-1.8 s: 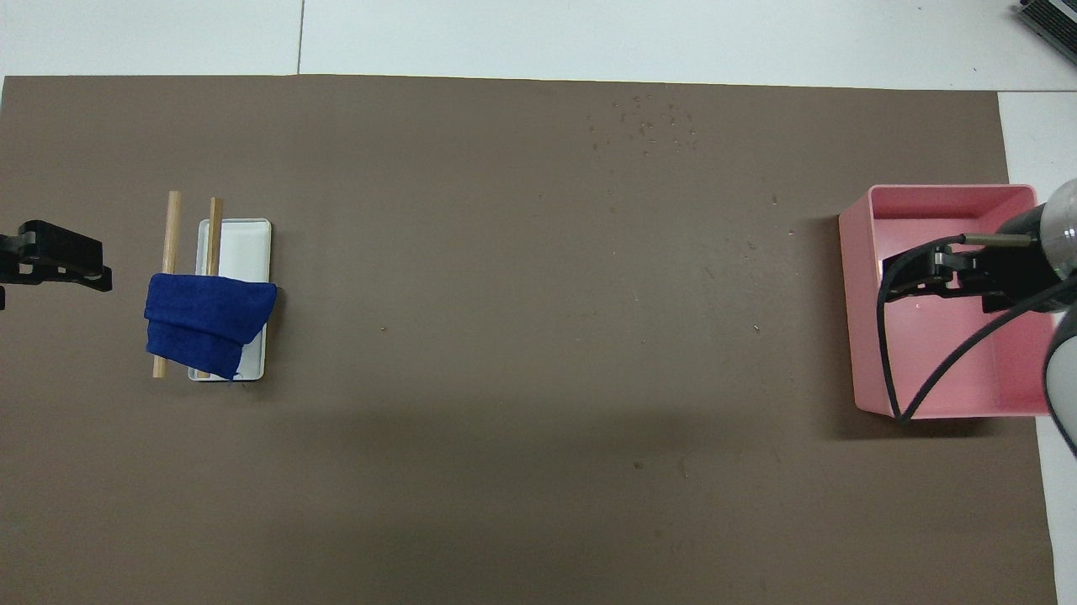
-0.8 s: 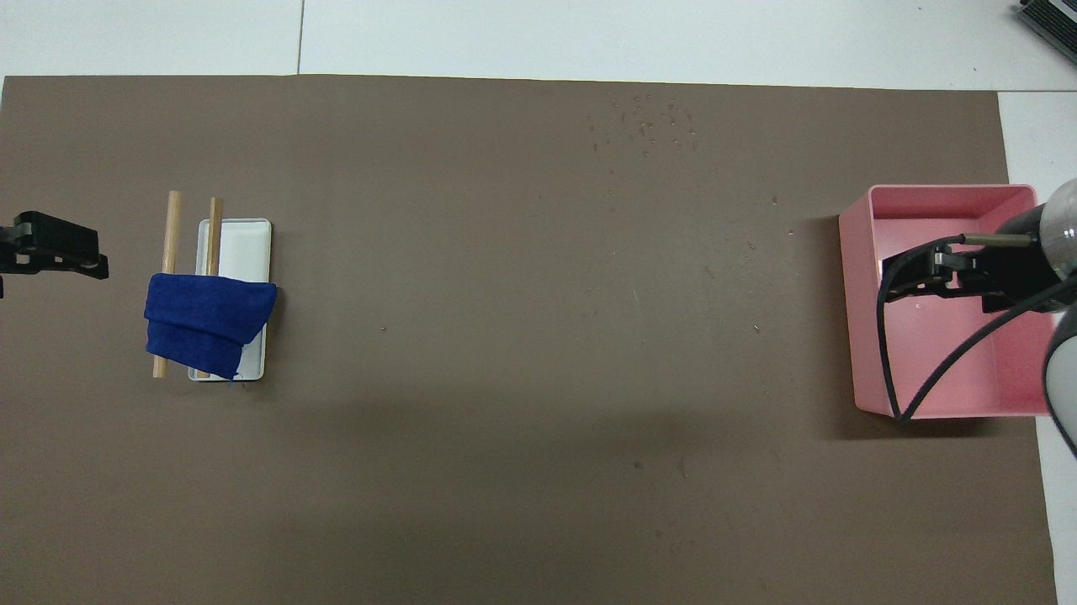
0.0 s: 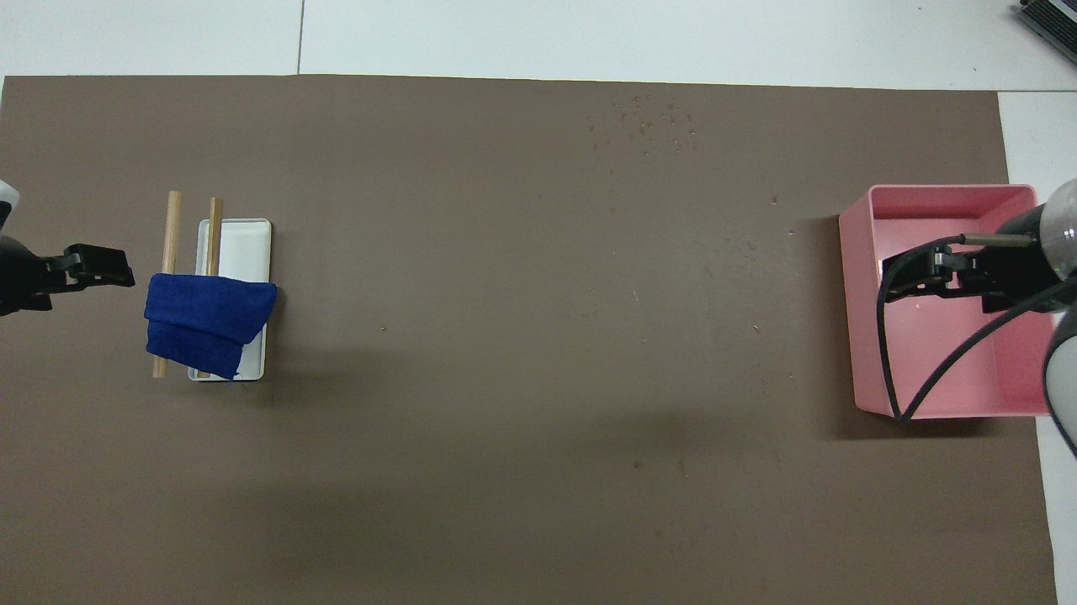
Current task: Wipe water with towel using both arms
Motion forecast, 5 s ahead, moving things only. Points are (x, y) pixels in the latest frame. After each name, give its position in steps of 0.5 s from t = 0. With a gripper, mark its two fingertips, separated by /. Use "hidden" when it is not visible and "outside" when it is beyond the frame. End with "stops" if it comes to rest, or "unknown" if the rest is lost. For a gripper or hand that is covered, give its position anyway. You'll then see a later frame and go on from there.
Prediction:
blue towel: (205, 321) (205, 321) (205, 321) (210, 321) (208, 322) (208, 323) (209, 321) (206, 320) (206, 308) (276, 308) (397, 330)
robot's left gripper: (122, 274)/(44, 298) (165, 296)/(95, 317) (187, 309)/(138, 326) (181, 312)/(157, 321) (192, 294)/(141, 313) (188, 298)/(151, 312) (170, 306)/(168, 306) (160, 300)/(158, 300) (145, 278)/(143, 279) (211, 267)/(210, 269) (357, 294)/(356, 296)
robot's right gripper: (983, 302)/(888, 292) (983, 302)/(888, 292) (983, 302)/(888, 292) (982, 303)/(887, 293) (982, 303)/(887, 293) (982, 303)/(887, 294) (982, 304)/(887, 294) (982, 304)/(887, 294) (982, 304)/(887, 294) (951, 306)/(867, 273) (791, 310)/(751, 226)

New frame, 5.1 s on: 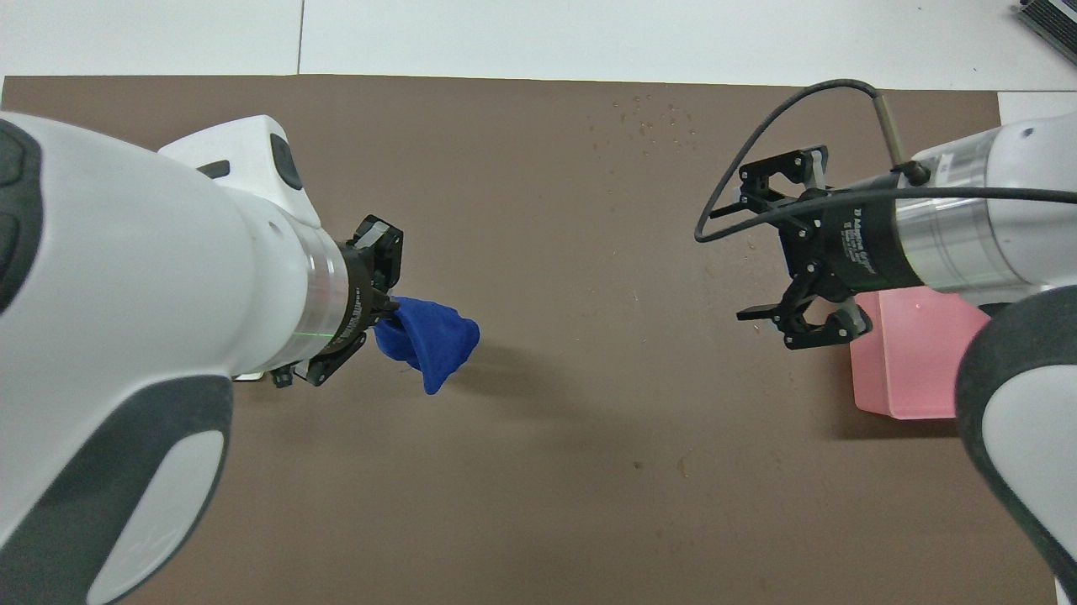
blue towel: (427, 339) (509, 325) (569, 347) (564, 331) (569, 306) (571, 308) (573, 312) (574, 301) (597, 262) (644, 203) (652, 131)
robot's left gripper: (385, 300)/(384, 302) (491, 295)/(490, 298) (561, 288)/(561, 290) (575, 269)/(575, 272) (571, 252)/(571, 255) (575, 248)/(575, 251) (575, 248)/(575, 251) (575, 239)/(575, 261) (470, 173)/(465, 283) (285, 207)/(234, 297) (166, 307)/(73, 352)
robot's right gripper: (743, 310)/(717, 218) (613, 296)/(621, 202) (548, 312)/(568, 221) (586, 333)/(589, 239) (611, 345)/(609, 250) (576, 336)/(580, 242) (541, 319)/(544, 275) (547, 299)/(548, 287) (577, 274)/(578, 262) (658, 178)/(657, 167) (652, 99)/(649, 91)

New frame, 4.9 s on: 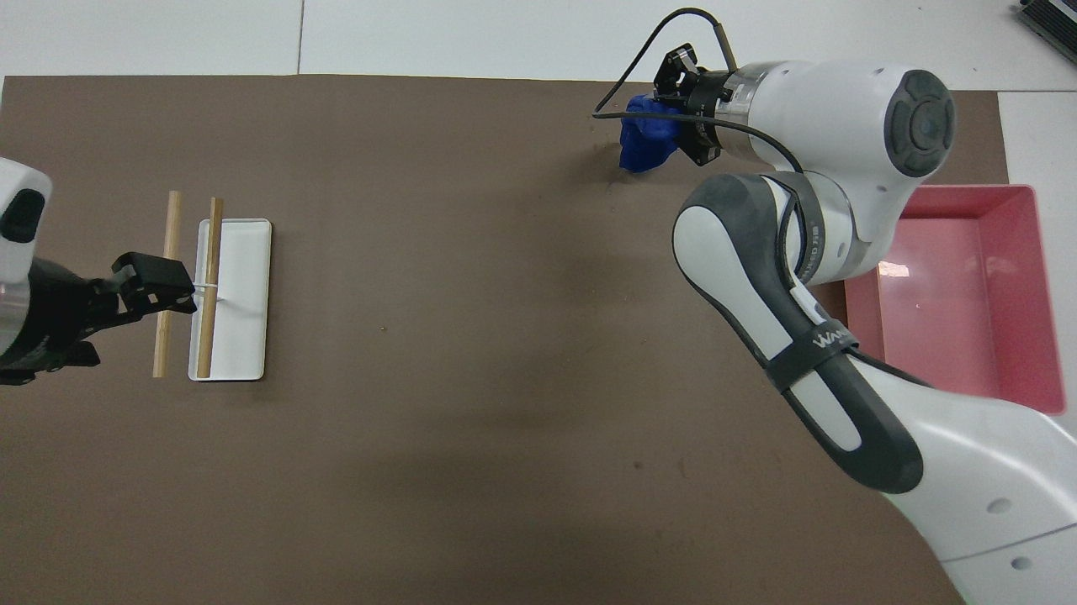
blue towel: (651, 133) (657, 123) (671, 169) (695, 248) (728, 336) (721, 343) (627, 344) (577, 349) (682, 338) (829, 336) (938, 333)
robot's left gripper: (186, 299)/(96, 349) (126, 324)/(24, 350) (111, 326)/(10, 339) (109, 315)/(13, 328) (128, 300)/(37, 311) (134, 298)/(43, 309) (140, 301)/(48, 307) (139, 302)/(48, 309) stops
robot's right gripper: (651, 109)/(649, 100) (655, 119)/(652, 111) (680, 202)/(676, 196) (711, 294)/(706, 288) (756, 388)/(749, 383) (742, 388)/(735, 384) (613, 388)/(607, 382) (563, 385)/(557, 379) (635, 336)/(630, 328) (852, 331)/(845, 323) (994, 335)/(984, 331)

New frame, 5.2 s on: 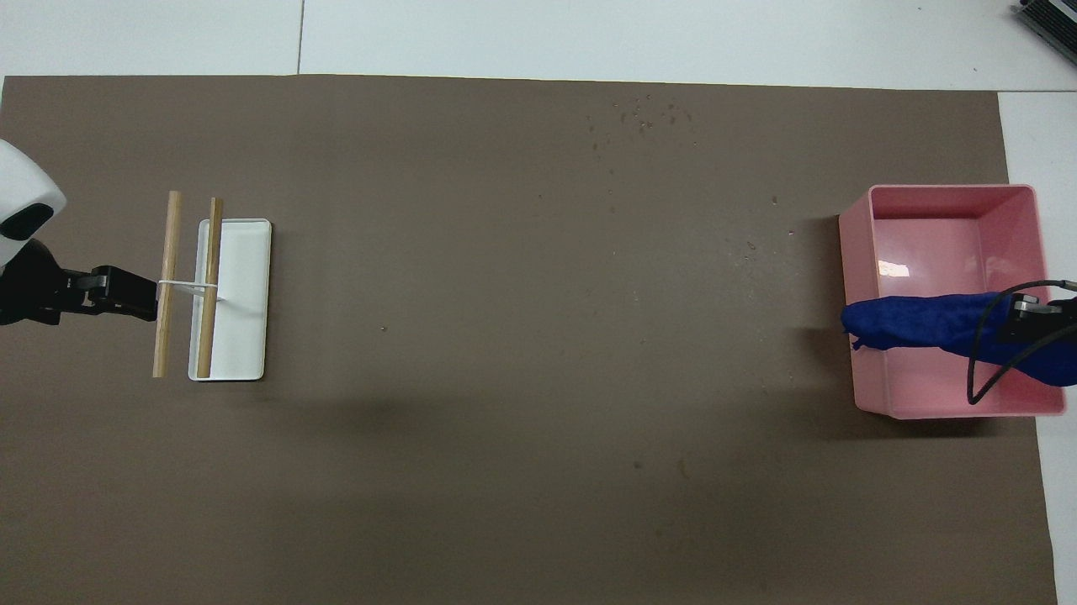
blue towel: (963, 329) (969, 358) (955, 359) (938, 363) stops
robot's left gripper: (147, 308)/(54, 312) (141, 308)/(48, 313) (144, 308)/(51, 313) (142, 308)/(50, 313) (160, 298)/(65, 299) stops
robot's right gripper: (1013, 340)/(1003, 337) (993, 368)/(984, 365) (988, 371)/(975, 368) (1037, 353)/(972, 340) (1048, 321)/(964, 314) (989, 292)/(894, 286) (957, 285)/(859, 276) (986, 300)/(887, 286) (994, 300)/(896, 286) stops

